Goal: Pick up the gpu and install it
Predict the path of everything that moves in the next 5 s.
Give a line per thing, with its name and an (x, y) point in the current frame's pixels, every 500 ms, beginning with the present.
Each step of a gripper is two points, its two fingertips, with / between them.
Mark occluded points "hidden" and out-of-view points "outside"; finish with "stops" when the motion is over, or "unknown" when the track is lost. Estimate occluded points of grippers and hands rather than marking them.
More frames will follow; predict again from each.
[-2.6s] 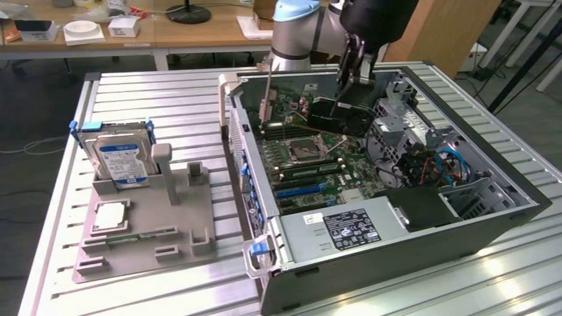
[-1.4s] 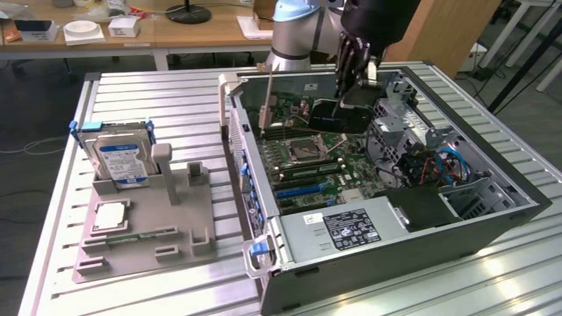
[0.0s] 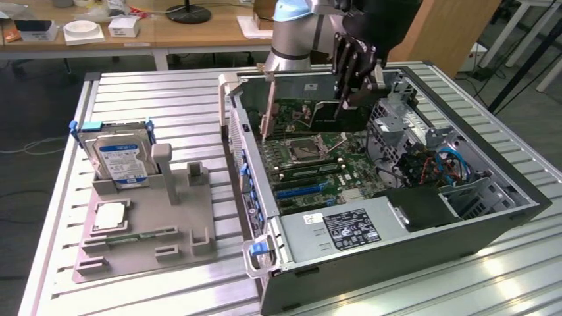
graphics card: (317, 116) (318, 117) (318, 118) (319, 120) (319, 121) (320, 122) (320, 124) (320, 125) (320, 127) stops
gripper: (336, 110)/(340, 118) (336, 111)/(340, 119) (337, 112)/(341, 119) (339, 113)/(343, 120) (339, 114)/(343, 121) (339, 115)/(343, 122) (340, 115)/(344, 122) (340, 115)/(344, 122) (340, 115)/(344, 122) (339, 118)/(343, 125) (337, 122)/(341, 129)

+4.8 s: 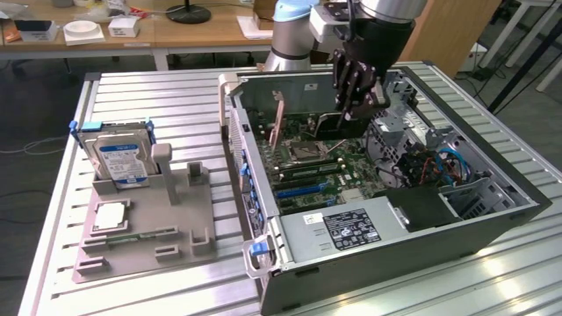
graphics card: (319, 129) (317, 133) (317, 138) (316, 143) (315, 147) (315, 152) (315, 157) (313, 162) (309, 166) (306, 170) (306, 172)
gripper: (338, 121)/(342, 128) (336, 125)/(340, 132) (335, 129)/(339, 136) (334, 133)/(338, 140) (333, 137)/(336, 144) (332, 142)/(336, 149) (333, 149)/(336, 156) (331, 154)/(335, 161) (327, 158)/(330, 165) (323, 161)/(327, 168) (323, 163)/(327, 170)

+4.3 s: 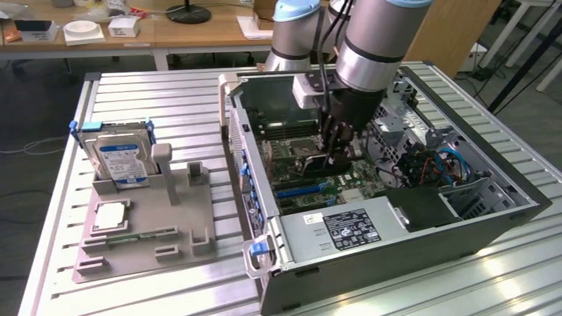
graphics card: (306, 169) (306, 171) (305, 173) (304, 175) (303, 175) (302, 175) (301, 175) stops
gripper: (324, 160)/(327, 167) (324, 162)/(327, 169) (323, 165)/(326, 172) (322, 168)/(325, 175) (321, 168)/(324, 175) (319, 169)/(323, 176) (318, 169)/(321, 177) stops

